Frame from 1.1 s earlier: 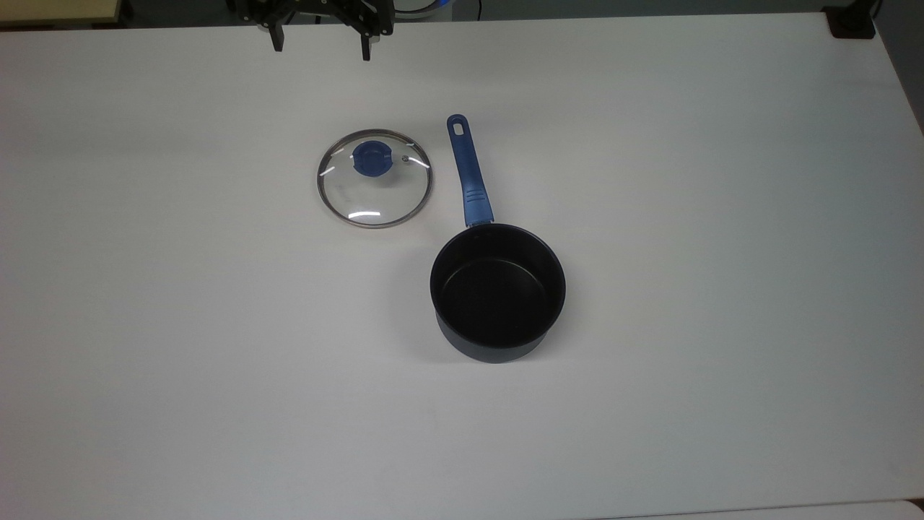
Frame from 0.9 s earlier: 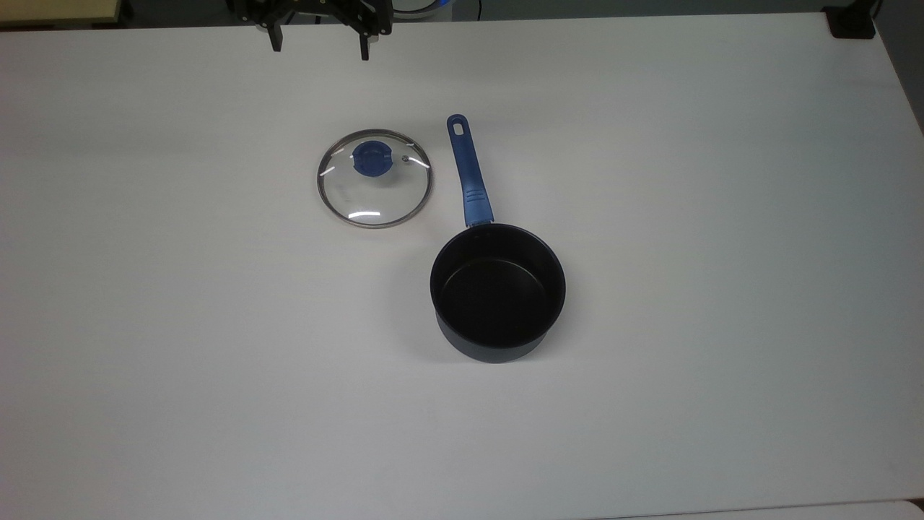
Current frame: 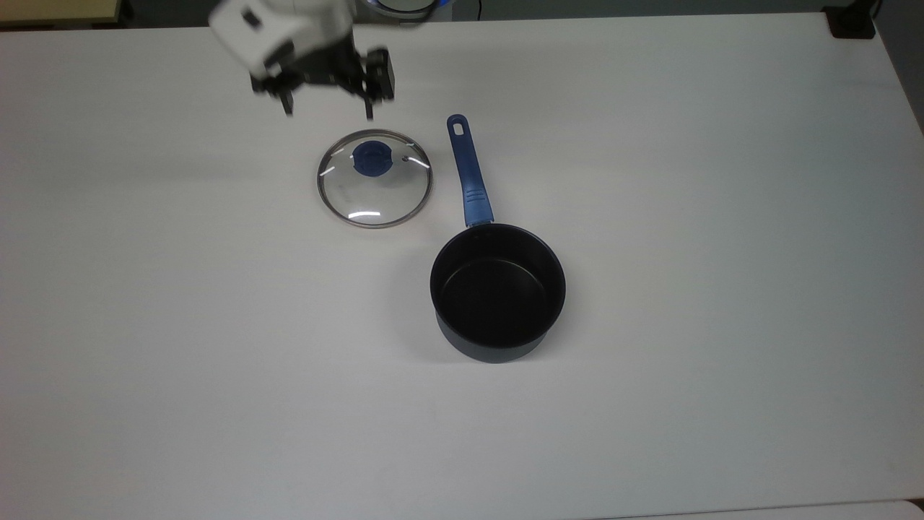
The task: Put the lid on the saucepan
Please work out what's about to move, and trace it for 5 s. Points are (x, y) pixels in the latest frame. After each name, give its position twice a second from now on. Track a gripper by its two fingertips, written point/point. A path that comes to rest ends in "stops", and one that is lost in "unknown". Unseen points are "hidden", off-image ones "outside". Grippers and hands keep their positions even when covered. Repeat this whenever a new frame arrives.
glass lid with blue knob: (375, 178) (375, 178) (376, 178) (376, 178) (358, 178) (357, 190) (426, 229) (470, 263) (493, 277) (501, 285) (505, 280)
black robot gripper: (289, 113)/(370, 118) (316, 152)/(386, 154) (336, 164)/(401, 163) (347, 169)/(402, 166) (333, 166)/(381, 166) (331, 171)/(382, 179) (404, 206)/(450, 222) (448, 236)/(491, 254) (470, 253)/(513, 270) (479, 260)/(523, 278) (484, 260)/(528, 276)

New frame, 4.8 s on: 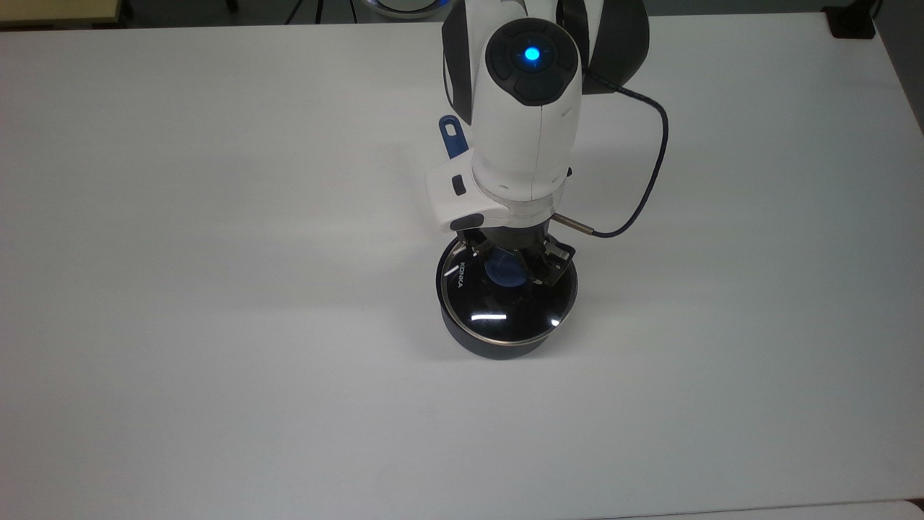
glass lid with blue knob: (507, 285) (502, 272) (487, 272) (460, 247) stops
saucepan with blue handle: (500, 273) (494, 263) (480, 264) (454, 246) (452, 243) stops
black robot gripper: (485, 263)/(530, 280) (480, 253)/(525, 267) (466, 253)/(511, 267) (439, 230)/(483, 242) (435, 230)/(478, 243) (433, 230)/(477, 247) (432, 228)/(474, 247) (430, 227)/(472, 247) (427, 228)/(476, 247) (422, 223)/(491, 244) (409, 205)/(497, 225)

